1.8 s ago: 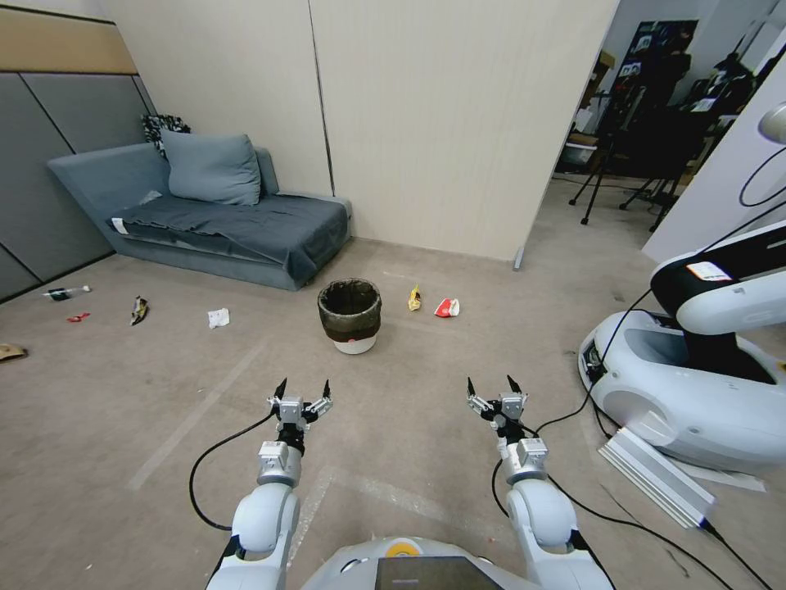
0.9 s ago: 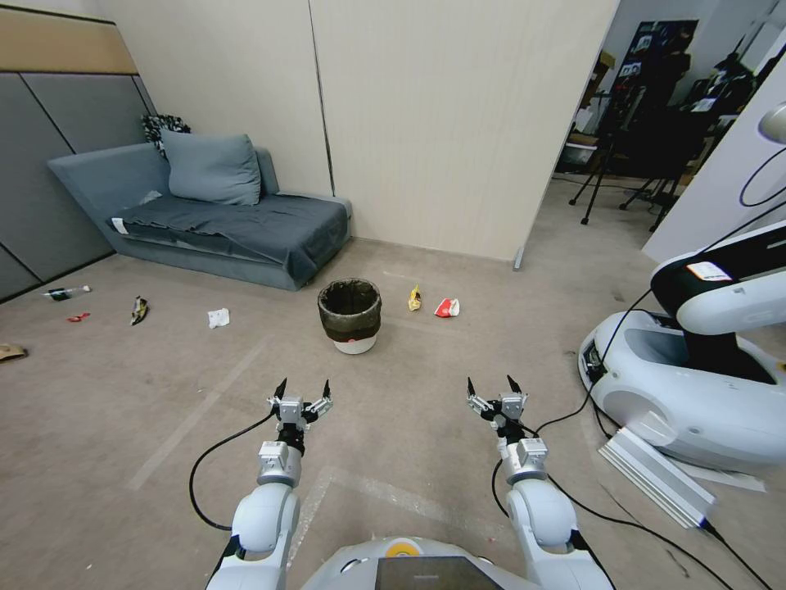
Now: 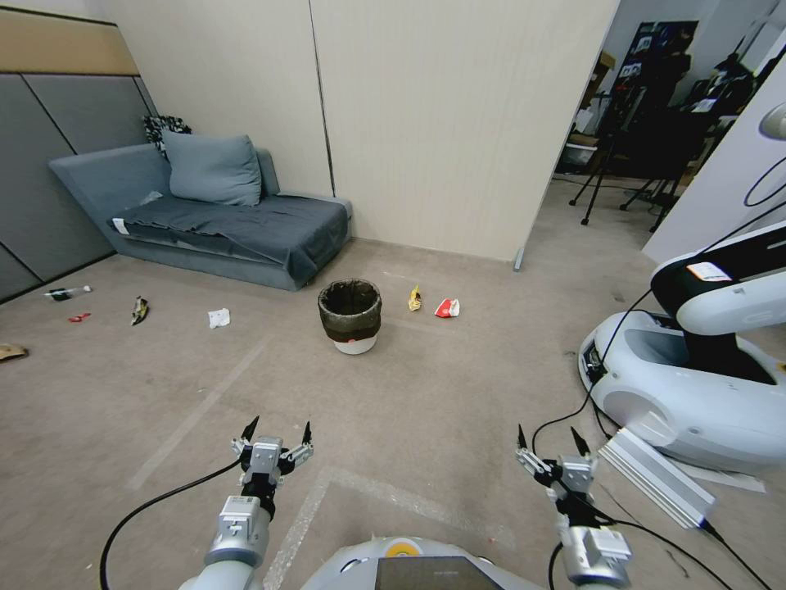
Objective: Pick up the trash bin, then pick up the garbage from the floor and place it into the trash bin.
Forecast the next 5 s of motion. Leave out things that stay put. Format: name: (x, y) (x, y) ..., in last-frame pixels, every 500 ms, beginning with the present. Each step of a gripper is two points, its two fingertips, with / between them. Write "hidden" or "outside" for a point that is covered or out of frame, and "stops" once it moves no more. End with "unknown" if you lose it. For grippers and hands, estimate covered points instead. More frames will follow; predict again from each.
trash bin with black liner: (350, 316) (350, 316) (350, 316) (350, 316) (350, 321) (349, 327) (348, 335) (348, 344) (345, 357) (342, 374) (339, 395)
crushed red and white paper cup: (447, 309) (447, 309) (447, 309) (447, 309) (449, 313) (451, 319) (453, 325) (457, 332) (459, 341) (462, 354) (466, 369)
robot's right gripper: (570, 430)/(517, 427) (568, 432)/(515, 429) (561, 418)/(511, 414) stops

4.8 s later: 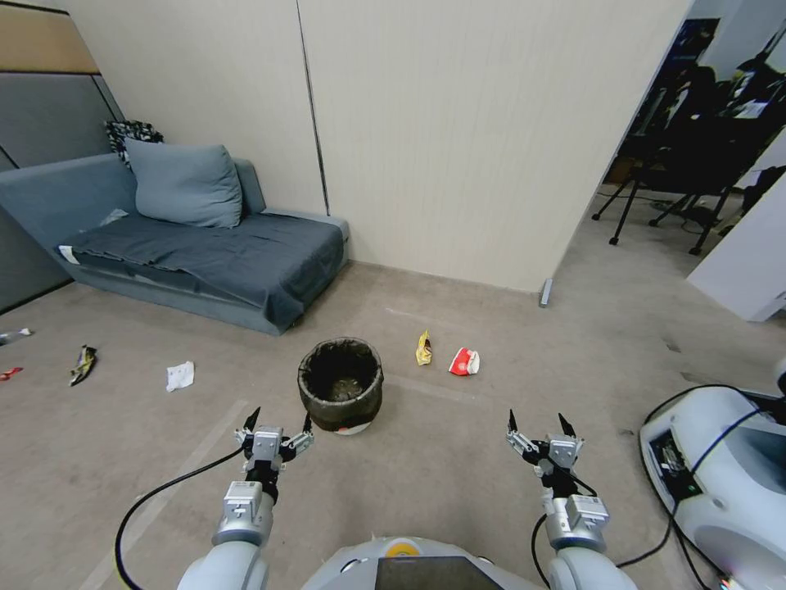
trash bin with black liner: (340, 385) (337, 410) (333, 435) stops
crushed red and white paper cup: (464, 363) (469, 379) (474, 396) stops
robot's left gripper: (262, 411)/(310, 414) (262, 411)/(310, 414) (262, 411)/(310, 414) (259, 405)/(306, 407) (270, 400)/(311, 398) (276, 423)/(314, 417) (283, 423)/(319, 418) (281, 425)/(317, 420) stops

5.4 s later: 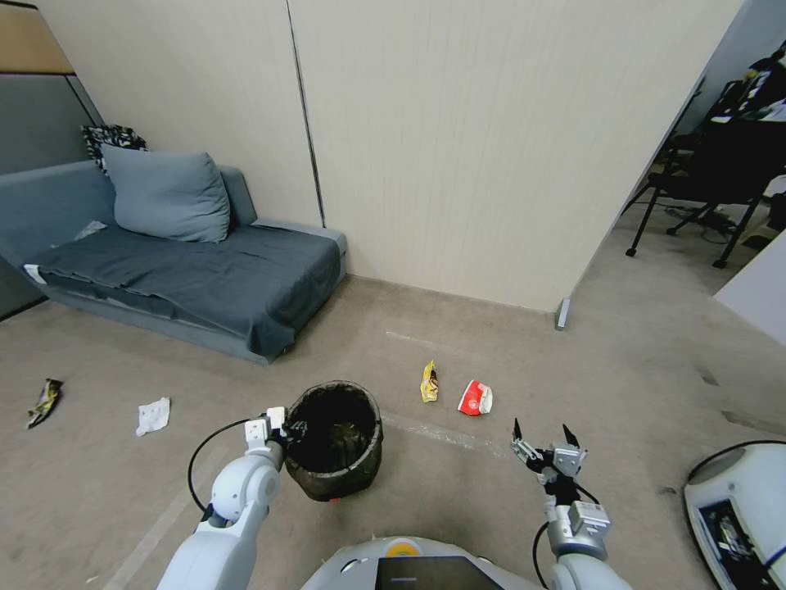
trash bin with black liner: (333, 440) (335, 439) (336, 438) (341, 418) (346, 418) stops
crushed red and white paper cup: (475, 398) (475, 398) (475, 398) (475, 398) (475, 398) (475, 400) (476, 402) (479, 411) (482, 420) (485, 429) (488, 440)
robot's left gripper: (286, 425)/(305, 421) (296, 423)/(299, 422) (297, 419)/(299, 419) (298, 398)/(299, 398) stops
robot's right gripper: (562, 428)/(514, 421) (562, 428)/(514, 421) (567, 423)/(517, 416) (573, 415)/(523, 407) stops

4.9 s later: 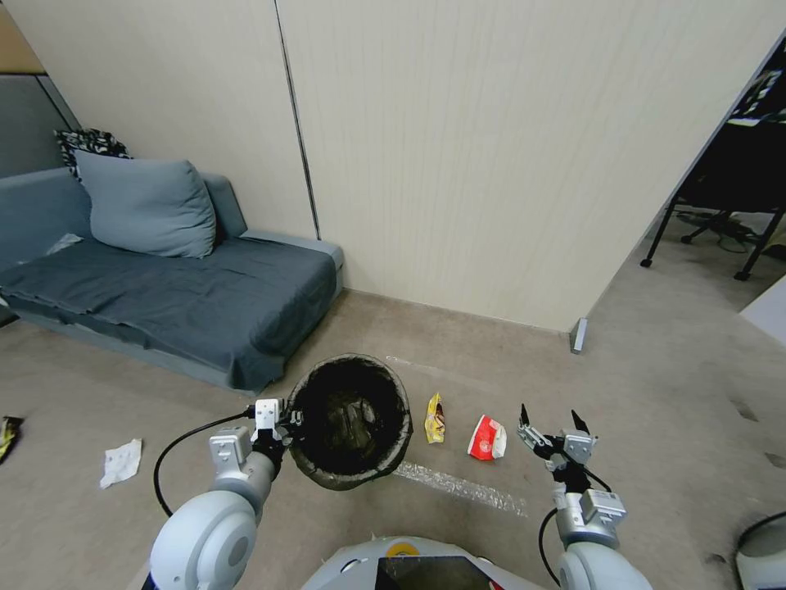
robot's right gripper: (571, 414)/(520, 407) (570, 413)/(520, 406) (550, 398)/(510, 390) (536, 413)/(502, 402) (525, 435)/(494, 422) (520, 444)/(489, 430) (516, 448)/(486, 434) (514, 451)/(485, 437) (512, 451)/(484, 437) (510, 452)/(486, 440) (505, 451)/(489, 443)

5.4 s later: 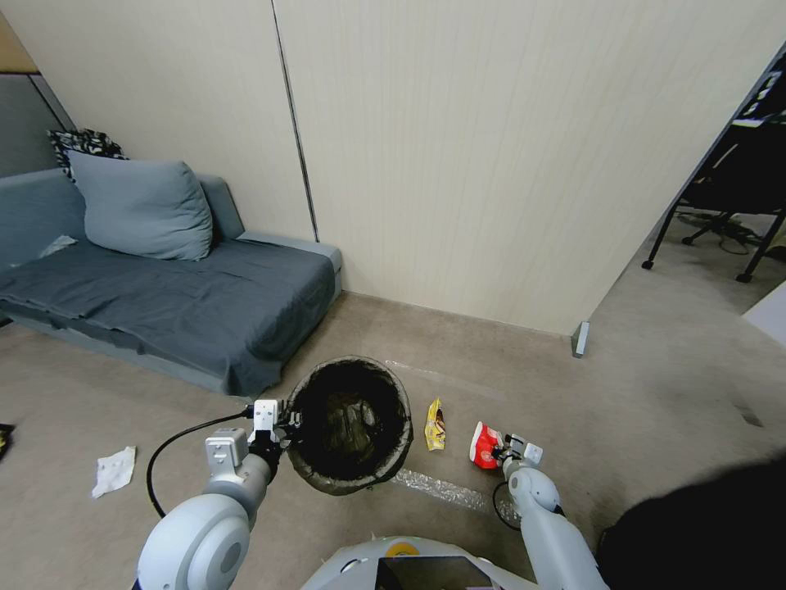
trash bin with black liner: (349, 425) (349, 424) (350, 433) (351, 440) (351, 442) stops
crushed red and white paper cup: (489, 446) (490, 447) (510, 436) (522, 467) (526, 476) (523, 411) (489, 374) (445, 355) (389, 374) (354, 402) (345, 437)
robot's left gripper: (303, 402)/(304, 402) (303, 401)/(304, 401) (304, 410)/(305, 410) (305, 417)/(306, 417) stops
robot's right gripper: (497, 450)/(494, 449) (498, 450)/(498, 450) (519, 434)/(519, 434) (532, 462)/(532, 462) (537, 469)/(537, 469) (534, 402)/(534, 402) (506, 352)/(505, 352) (447, 339)/(447, 339) (384, 355)/(384, 355) (352, 382)/(352, 382) (348, 394)/(340, 404)

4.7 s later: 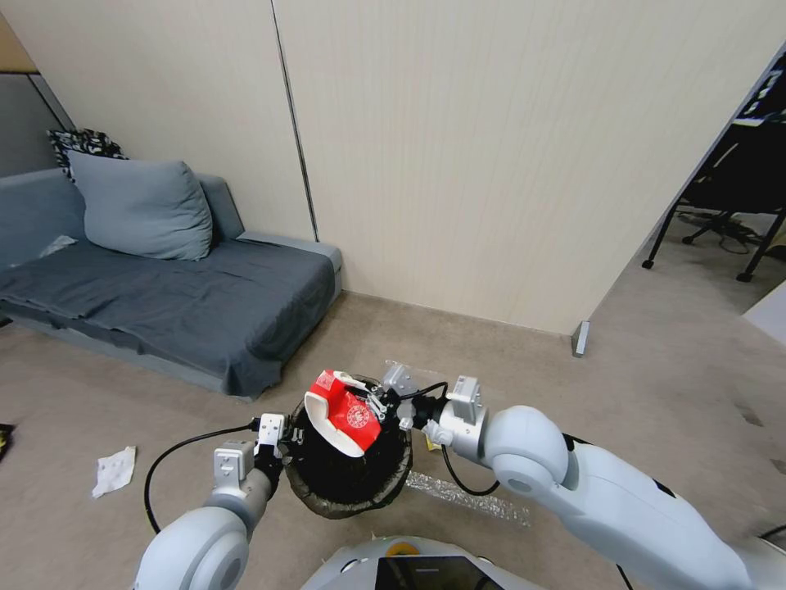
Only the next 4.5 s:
crushed red and white paper cup: (344, 413) (346, 452) stops
robot's right gripper: (346, 390)/(346, 390) (351, 395)/(336, 414) (364, 386)/(333, 428) (418, 315)/(379, 346) (474, 306)/(435, 317) (475, 350)/(443, 354) (466, 382)/(438, 386) (451, 403)/(424, 406) (436, 415)/(410, 419) (437, 423)/(411, 426)

